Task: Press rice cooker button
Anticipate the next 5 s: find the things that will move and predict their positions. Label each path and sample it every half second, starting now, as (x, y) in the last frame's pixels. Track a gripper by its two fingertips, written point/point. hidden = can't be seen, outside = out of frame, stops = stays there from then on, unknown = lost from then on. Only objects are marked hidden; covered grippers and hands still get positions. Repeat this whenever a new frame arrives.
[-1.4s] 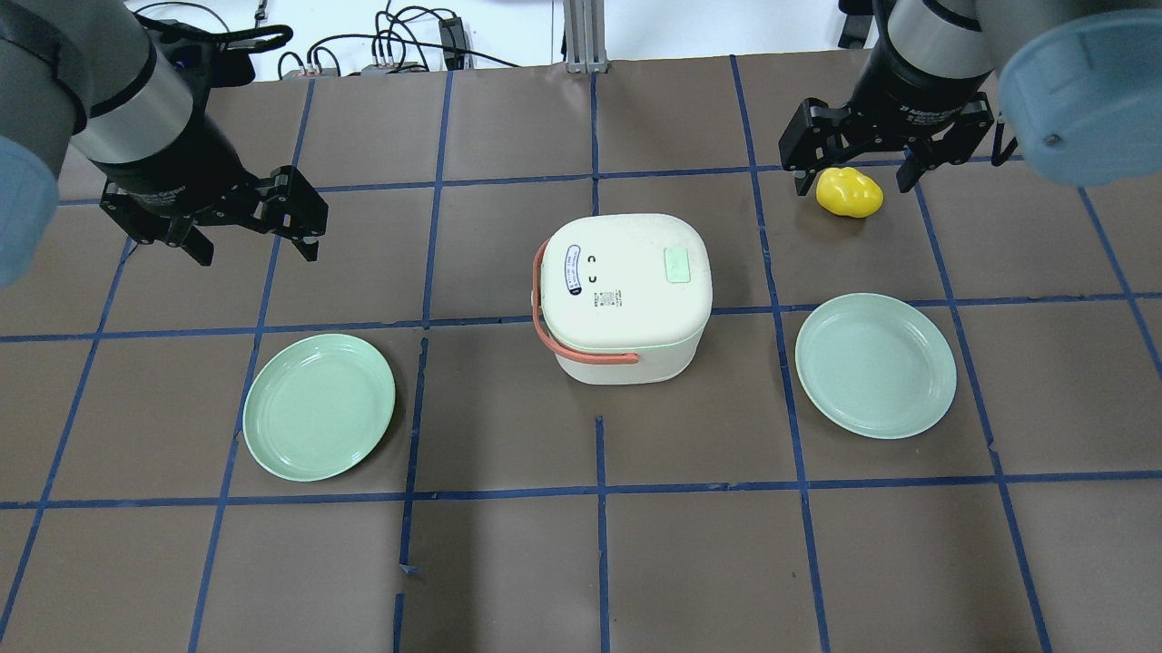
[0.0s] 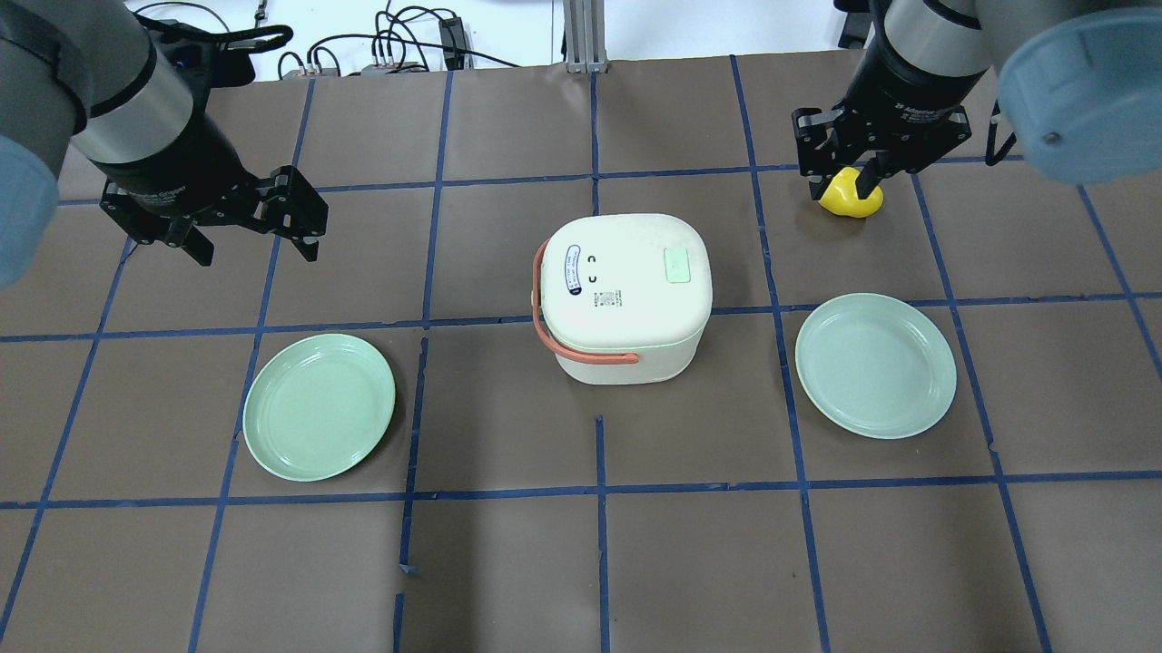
robot's right gripper: (810, 190)/(866, 189) (801, 184)/(801, 184) (729, 199)/(730, 199) (681, 221)/(681, 221) (668, 232)/(669, 232) (670, 240)/(671, 240) (672, 246)/(672, 246) (674, 244)/(674, 244) (673, 244)/(674, 244) (676, 251)/(676, 251) (677, 254)/(677, 254)

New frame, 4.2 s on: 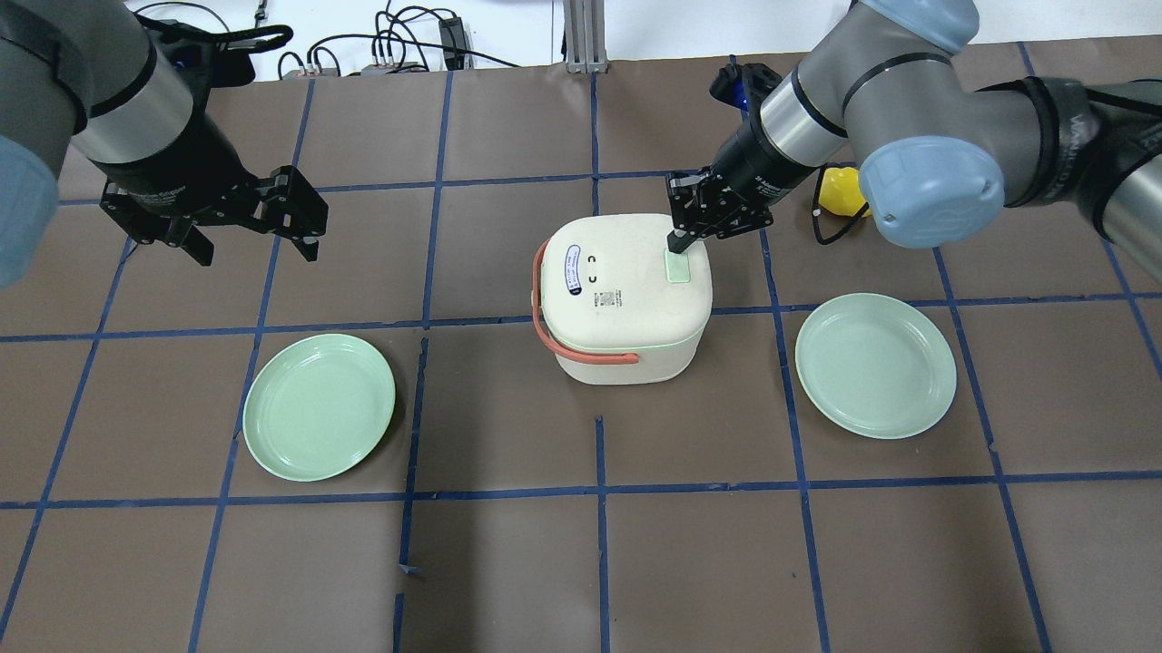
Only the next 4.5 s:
white rice cooker lid: (625, 281) (625, 280) (625, 279) (621, 272) (600, 248) (546, 236) stops
robot's right gripper: (674, 245)/(675, 245) (677, 253)/(677, 253) (677, 254)/(677, 254) (678, 237)/(686, 239) (697, 196)/(765, 202) (769, 147)/(865, 143) (802, 154)/(902, 146) (799, 186)/(896, 179) (802, 199)/(900, 193) (801, 201)/(899, 195)

